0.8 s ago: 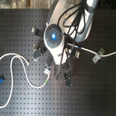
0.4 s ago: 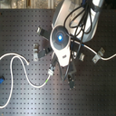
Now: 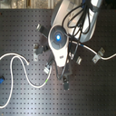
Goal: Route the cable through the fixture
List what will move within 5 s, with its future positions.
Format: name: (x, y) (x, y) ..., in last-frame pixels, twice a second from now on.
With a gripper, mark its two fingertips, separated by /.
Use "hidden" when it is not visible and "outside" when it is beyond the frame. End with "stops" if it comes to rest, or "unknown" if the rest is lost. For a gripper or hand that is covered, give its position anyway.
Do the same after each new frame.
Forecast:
white cable: (50, 69) (49, 69) (48, 69) (48, 69) (47, 69) (48, 68) (49, 68) stops
robot gripper: (58, 47)/(60, 50) (56, 47)/(58, 50) (55, 47)/(56, 50) (54, 47)/(54, 50) (53, 47)/(53, 50) (55, 47)/(55, 50) (58, 47)/(59, 50) (57, 47)/(57, 50) (57, 47)/(56, 49) (57, 47)/(57, 50) (58, 47)/(58, 50)

